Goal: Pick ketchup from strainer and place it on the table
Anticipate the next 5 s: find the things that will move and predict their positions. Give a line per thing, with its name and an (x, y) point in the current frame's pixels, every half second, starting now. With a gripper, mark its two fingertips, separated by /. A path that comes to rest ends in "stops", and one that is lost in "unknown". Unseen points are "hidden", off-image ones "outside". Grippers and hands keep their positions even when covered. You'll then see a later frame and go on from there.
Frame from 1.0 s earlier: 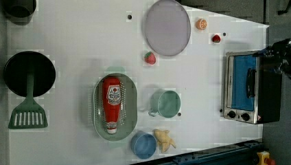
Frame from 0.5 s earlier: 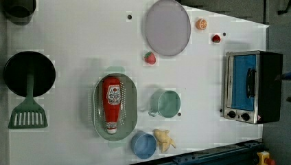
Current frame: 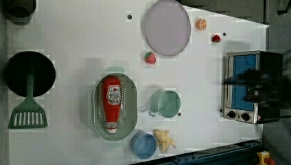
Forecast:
red ketchup bottle: (112, 102) (112, 102) (112, 102) (112, 102) (112, 102) (113, 100) (115, 102) (127, 104) (153, 90) (196, 68) (226, 63)
black robot gripper: (222, 83)/(227, 81) (168, 103)/(171, 100) (141, 108)/(141, 106) (117, 113)/(113, 110) (115, 109)/(108, 108) (117, 100)/(106, 98) (120, 97)/(107, 96) (131, 98)/(119, 97) (158, 84)/(146, 82) (202, 61)/(191, 60) (233, 56)/(222, 55)

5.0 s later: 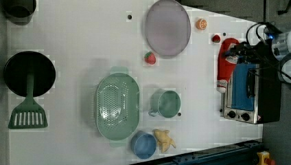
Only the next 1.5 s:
red ketchup bottle: (227, 62) (214, 73) (201, 80) (188, 84)
black robot gripper: (234, 55)/(223, 54) (221, 67)/(210, 66) (207, 74)/(196, 74) (193, 78)/(183, 78)

